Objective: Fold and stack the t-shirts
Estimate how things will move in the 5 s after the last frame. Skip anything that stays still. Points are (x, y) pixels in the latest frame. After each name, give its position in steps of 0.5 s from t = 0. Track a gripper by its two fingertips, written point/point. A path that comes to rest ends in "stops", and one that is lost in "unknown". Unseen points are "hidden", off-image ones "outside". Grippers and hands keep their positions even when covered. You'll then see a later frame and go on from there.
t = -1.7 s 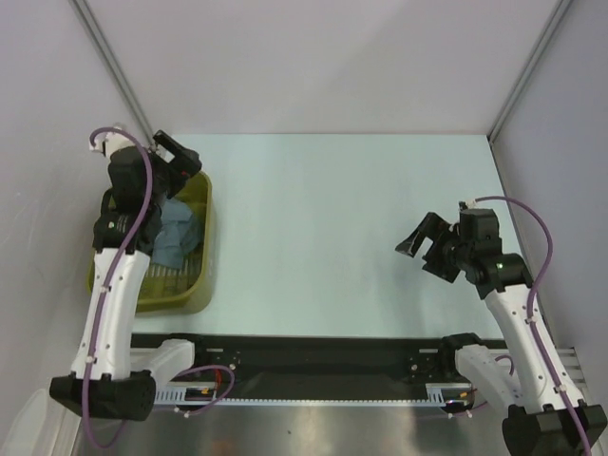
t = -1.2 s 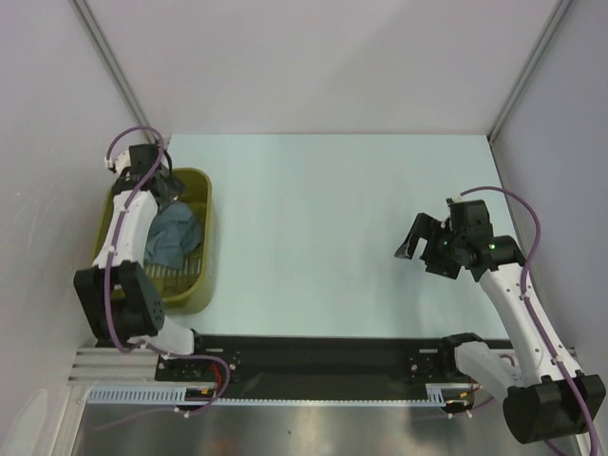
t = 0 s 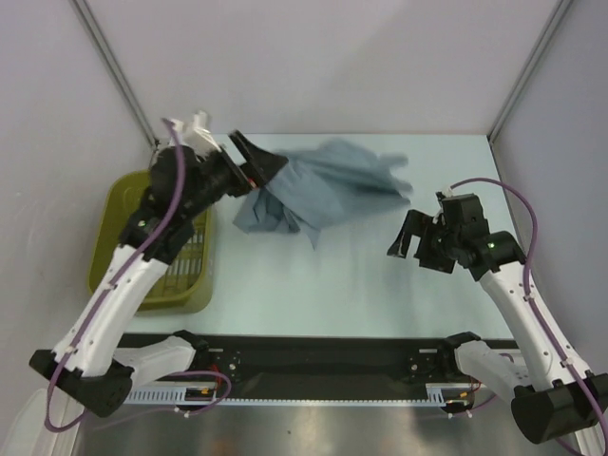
blue-grey t-shirt: (321, 188) (340, 232) (343, 234) (345, 234) (346, 228) (346, 215) (348, 210) (350, 245) (350, 258) (349, 255) (347, 243)
robot's left gripper: (260, 167)/(285, 156) (275, 230)/(296, 226) (290, 254)/(302, 253) (303, 248)/(305, 248) (278, 225)/(278, 225) (260, 217)/(260, 217) (264, 205)/(264, 205) (263, 222)/(263, 222) (248, 217)/(276, 214) (259, 251)/(286, 249) (256, 239)/(284, 235)
robot's right gripper: (389, 252)/(419, 263) (383, 258)/(400, 265) (345, 254)/(369, 256) (355, 254)/(359, 254) (401, 205)/(401, 205) (446, 190)/(446, 190) (426, 188)/(426, 188) (427, 195)/(434, 197) (405, 226)/(427, 232) (408, 277)/(420, 283) (404, 222)/(422, 230)

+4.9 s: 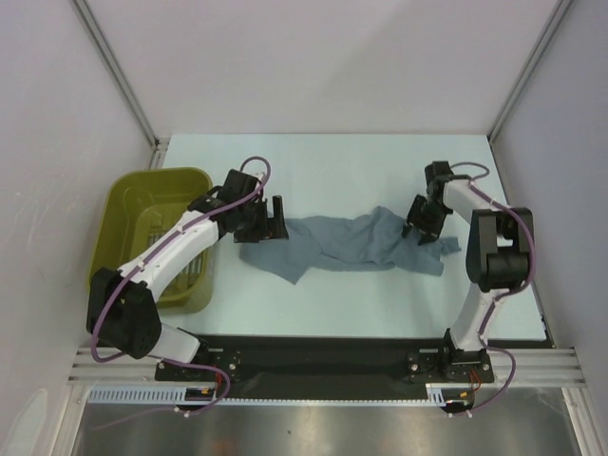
blue-grey t-shirt: (348, 243) (346, 241) (344, 239) (344, 238) (343, 238) (338, 239) (335, 256) (340, 272) (340, 273) (347, 267) (366, 255)
robot's left gripper: (259, 239)/(286, 236) (250, 245)/(272, 240) (241, 252)/(267, 249) (247, 256)/(267, 254) (250, 256)/(263, 254) (251, 247)/(251, 247) (243, 229)/(243, 229) (253, 263)/(275, 262) (249, 261)/(271, 263) (258, 244)/(258, 244) (248, 230)/(248, 230)
robot's right gripper: (406, 237)/(420, 244) (425, 235)/(443, 245) (431, 251)/(446, 261) (433, 256)/(442, 262) (437, 259)/(437, 259) (438, 243)/(438, 243) (466, 215)/(466, 215) (466, 223)/(466, 223) (458, 222)/(458, 222) (468, 219)/(468, 219) (505, 222)/(505, 222)

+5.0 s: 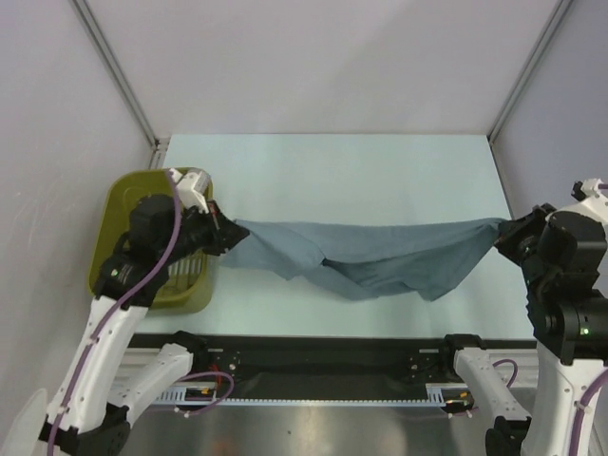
blue-grey t-shirt: (366, 255) (369, 283) (369, 283) (369, 283) (369, 282) (369, 282) (357, 273) (341, 261) (342, 259) (347, 242) (342, 212)
robot's left gripper: (248, 230)/(248, 230) (266, 277)/(272, 276) (267, 273)/(273, 273) (250, 271)/(271, 268) (261, 270)/(270, 269) (264, 268)/(274, 267) (266, 257)/(266, 257) (230, 188)/(230, 188) (217, 146)/(217, 146) (289, 99)/(289, 99) (280, 94)/(298, 89)
robot's right gripper: (505, 222)/(505, 222) (505, 223)/(505, 223) (502, 225)/(502, 225) (499, 224)/(499, 224) (497, 221)/(497, 221) (494, 221)/(494, 221) (495, 221)/(495, 221) (526, 197)/(526, 197) (531, 189)/(531, 189) (471, 152)/(471, 152) (450, 139)/(468, 151)

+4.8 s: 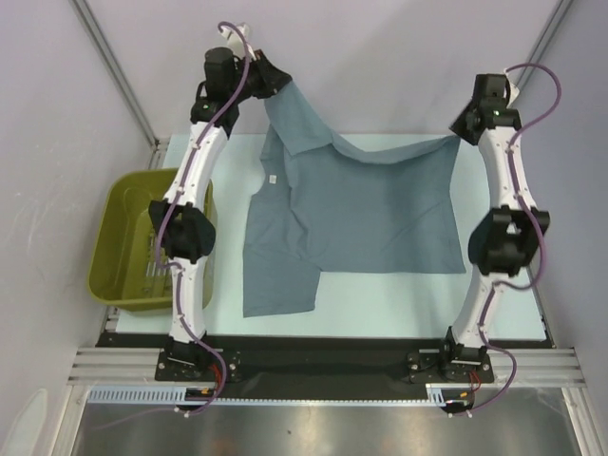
blue-grey t-shirt: (342, 207) (342, 218) (342, 218) (342, 218) (342, 218) (342, 218) (342, 218) (345, 214) (349, 208) (330, 189) (320, 226)
robot's left gripper: (287, 77)/(291, 77) (285, 144)/(299, 143) (255, 275)/(270, 276) (247, 305)/(262, 301) (239, 312)/(259, 305) (241, 310)/(256, 304) (256, 304)/(259, 303) (256, 298)/(256, 298) (263, 267)/(263, 267) (226, 153)/(226, 153) (93, 133)/(93, 133)
robot's right gripper: (457, 130)/(464, 136) (444, 218)/(455, 226) (430, 245)/(440, 253) (433, 243)/(442, 250) (451, 260)/(461, 269) (451, 264)/(458, 271) (453, 263)/(461, 271) (456, 266)/(464, 274) (462, 257)/(462, 257) (486, 181)/(486, 181) (606, 183)/(606, 183)

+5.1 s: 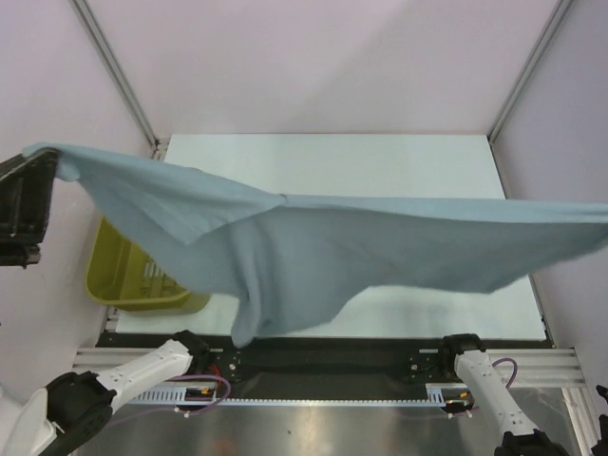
blue-grey t-shirt: (318, 242) (359, 268) (377, 257) (383, 242) (384, 243) (384, 245) (384, 251) (384, 259) stops
robot's left gripper: (54, 136)/(54, 136) (292, 71)/(292, 71) (300, 137)/(300, 137) (309, 132)/(309, 132) (311, 101)/(311, 101) (311, 138)/(311, 138) (305, 166)/(305, 166) (305, 203)/(305, 203) (307, 210)/(307, 210) (304, 219)/(304, 219) (288, 223)/(304, 217)
robot's right gripper: outside (498, 165)/(498, 165) (470, 183)/(470, 183) (490, 161)/(490, 161) (488, 156)/(488, 156) (492, 155)/(492, 155) (492, 185)/(492, 185) (493, 189)/(493, 189) (488, 204)/(488, 204) (492, 205)/(492, 205) (490, 211)/(503, 219)

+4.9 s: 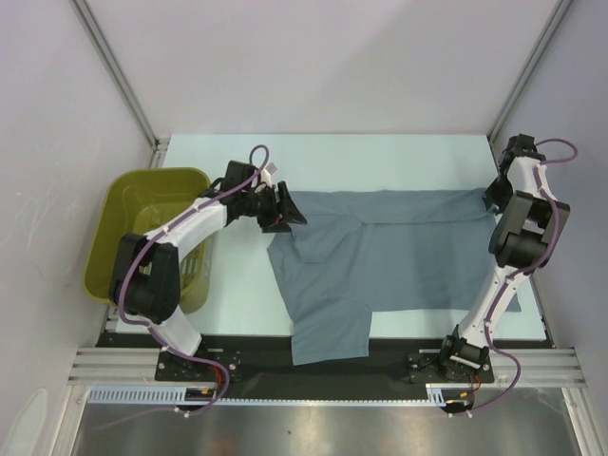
robot's left gripper: (292, 229)/(306, 222) (291, 187)/(308, 185) (297, 200)/(299, 199) (289, 204)/(290, 203) (287, 204)/(291, 203) (272, 191)/(294, 188) (297, 252)/(313, 253) (300, 248)/(313, 249) (312, 238)/(315, 237) (310, 222)/(312, 220) (308, 209)/(311, 206)
robot's right gripper: (491, 209)/(498, 214) (494, 181)/(510, 191) (490, 191)/(495, 194) (487, 191)/(491, 194) (498, 188)/(503, 192) (437, 145)/(456, 157) (358, 223)/(374, 234) (343, 231)/(353, 238) (341, 233)/(349, 239) (336, 225)/(340, 230) (332, 195)/(338, 206)

